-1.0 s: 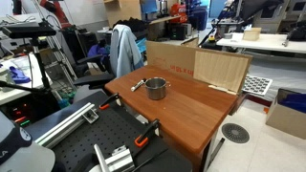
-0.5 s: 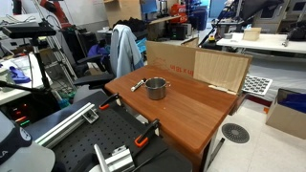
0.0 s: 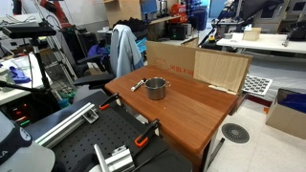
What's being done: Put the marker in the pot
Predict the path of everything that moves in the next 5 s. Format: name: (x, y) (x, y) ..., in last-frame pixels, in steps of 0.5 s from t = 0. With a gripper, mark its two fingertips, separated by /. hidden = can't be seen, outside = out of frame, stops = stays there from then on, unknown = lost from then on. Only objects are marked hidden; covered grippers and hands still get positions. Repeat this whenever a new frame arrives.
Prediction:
black and white marker: (139, 85) (139, 85) (139, 85) (139, 85) (139, 85) (139, 85) (139, 85) (139, 85) (140, 85) (141, 82) (143, 69)
gripper: outside (111, 23)/(102, 22) (127, 43)/(117, 40) (135, 59)/(125, 55) (141, 69)/(130, 65) (145, 79)/(134, 76) (146, 84)/(136, 82) (145, 84)/(138, 83) (144, 84)/(142, 84) (145, 81)/(142, 81) (147, 67)/(145, 67)

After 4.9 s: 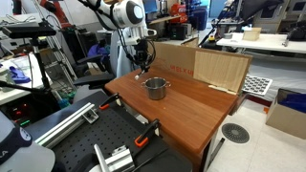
black and white marker: (142, 73) (145, 59) (150, 61) (154, 66) (157, 73) (158, 79) (159, 83) stops
gripper: (147, 72)/(144, 71) (149, 56)/(146, 56) (157, 56)/(154, 55) (159, 65)/(157, 63) (165, 69)/(163, 67) (164, 77)/(162, 75) (164, 84)/(160, 81) (166, 80)/(159, 74) (166, 73)/(159, 67) (154, 58)/(147, 53) (152, 57)/(145, 52)

